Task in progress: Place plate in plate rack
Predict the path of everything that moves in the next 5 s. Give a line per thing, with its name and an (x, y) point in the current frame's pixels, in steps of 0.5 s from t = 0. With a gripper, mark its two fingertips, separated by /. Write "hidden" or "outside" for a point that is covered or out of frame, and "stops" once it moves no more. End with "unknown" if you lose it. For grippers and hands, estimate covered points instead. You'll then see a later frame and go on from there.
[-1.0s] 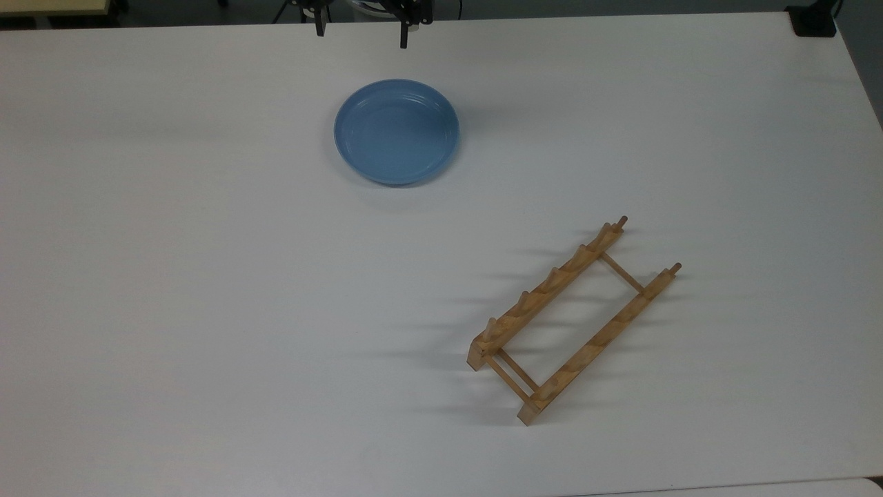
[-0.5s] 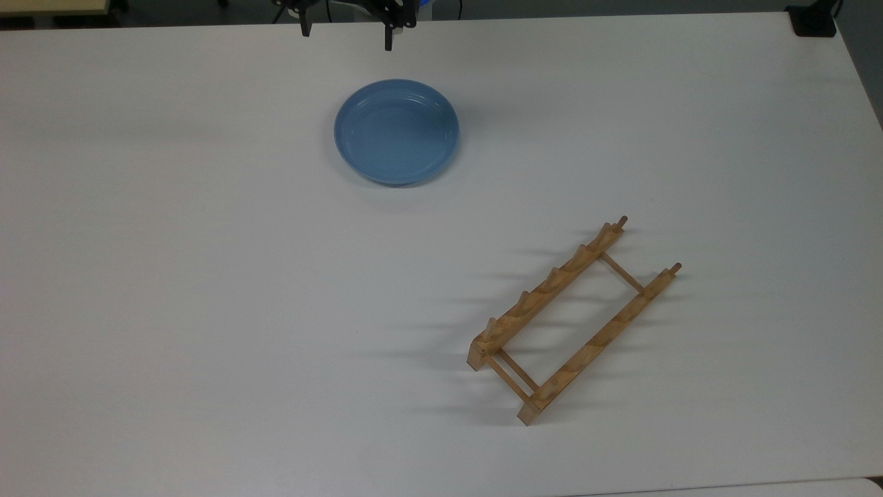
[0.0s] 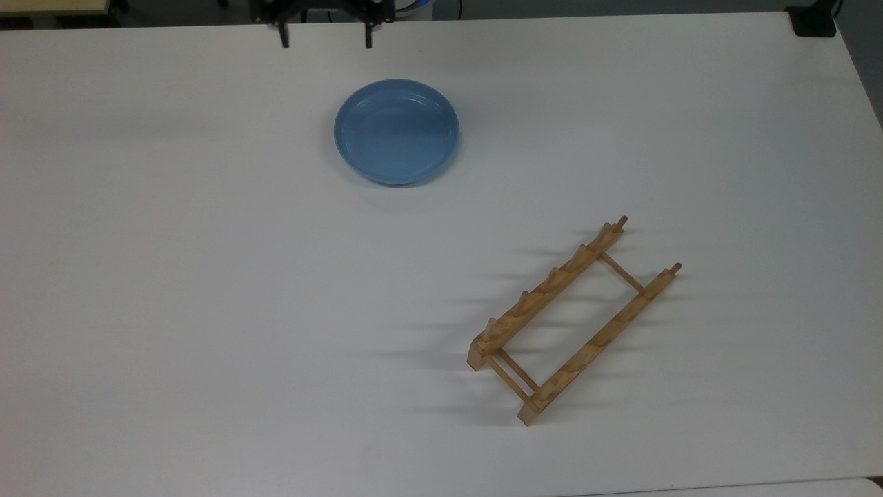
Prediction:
blue plate: (396, 133) (396, 133) (396, 133) (394, 129) (389, 146) (405, 145) (552, 227) (599, 274) (582, 289) (586, 295) (584, 299)
black two-finger gripper: (286, 47)/(368, 47) (285, 126)/(344, 100) (312, 148)/(356, 124) (337, 148)/(353, 138) (334, 153)/(342, 147) (325, 139)/(336, 134) (455, 182)/(469, 175) (516, 220)/(532, 214) (505, 233)/(520, 229) (516, 243)/(530, 239) (501, 234)/(548, 248)

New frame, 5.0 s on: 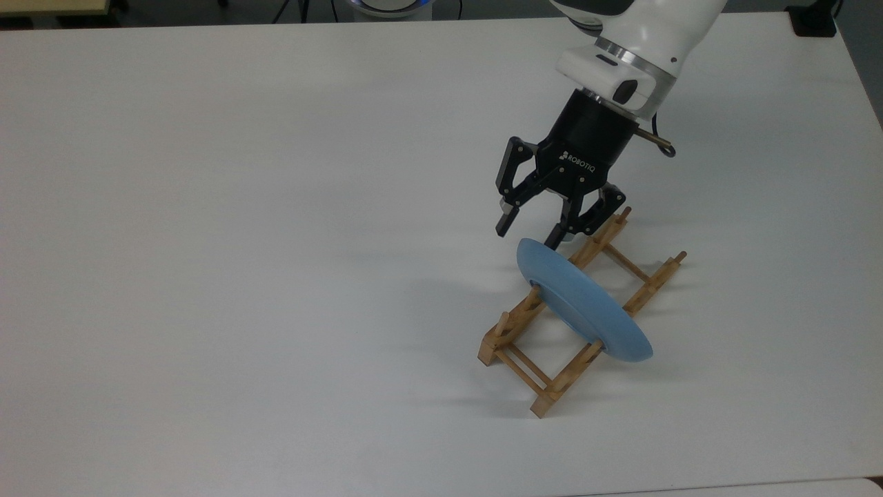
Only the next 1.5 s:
black two-finger gripper: (499, 233)/(549, 248) (497, 181)/(577, 209) (408, 99)/(491, 108) (328, 62)/(413, 64)

